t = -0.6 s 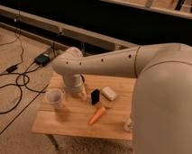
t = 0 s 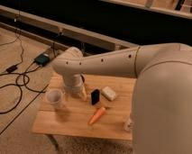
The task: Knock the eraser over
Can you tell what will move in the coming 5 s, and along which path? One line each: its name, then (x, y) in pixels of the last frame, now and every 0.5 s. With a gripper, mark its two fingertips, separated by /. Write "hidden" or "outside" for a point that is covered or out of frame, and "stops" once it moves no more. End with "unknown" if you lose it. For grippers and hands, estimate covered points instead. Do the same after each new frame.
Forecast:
black eraser: (95, 97) (95, 97) (95, 97) (95, 97) (95, 97) (95, 97) (95, 97) (95, 97) (95, 96) (92, 95) (88, 94)
robot's right gripper: (69, 102)/(88, 100) (69, 102)/(88, 100) (69, 102)/(88, 100) (69, 102)/(88, 100) (69, 102)/(88, 100) (71, 101)/(90, 100) (80, 97)/(97, 98) (85, 98)/(101, 99) (84, 97)/(100, 97) (79, 92)/(95, 94) (80, 91)/(96, 93)

